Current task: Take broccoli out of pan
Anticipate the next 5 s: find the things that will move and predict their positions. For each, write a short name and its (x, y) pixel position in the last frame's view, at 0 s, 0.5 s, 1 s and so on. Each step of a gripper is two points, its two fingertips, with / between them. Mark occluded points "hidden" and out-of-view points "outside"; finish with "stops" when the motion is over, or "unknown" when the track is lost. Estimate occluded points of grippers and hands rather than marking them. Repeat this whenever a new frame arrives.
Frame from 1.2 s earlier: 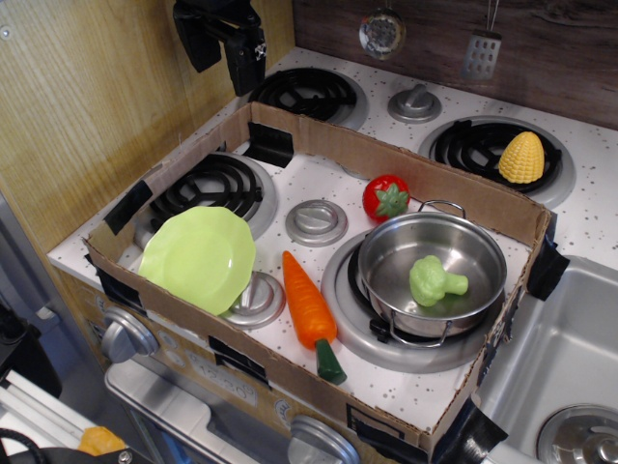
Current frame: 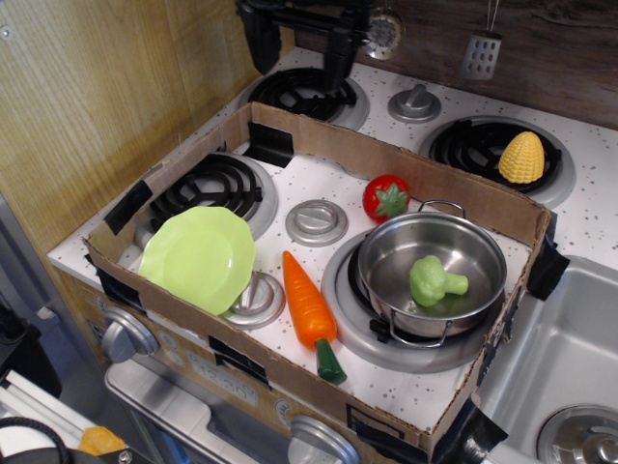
green toy broccoli: (436, 281) (436, 281) (436, 281) (436, 281) (436, 281) (441, 282) (436, 273) (357, 216) (281, 202) (231, 247) (196, 289)
black robot gripper: (265, 72)/(332, 90) (326, 127)/(406, 138) (370, 183)/(458, 188) (391, 238)/(477, 239) (394, 267)/(479, 265) (408, 297)/(482, 293) (404, 293)/(474, 289) (325, 237)/(397, 227) (251, 224)/(322, 211) (201, 245)/(273, 234) (164, 246)/(241, 235)

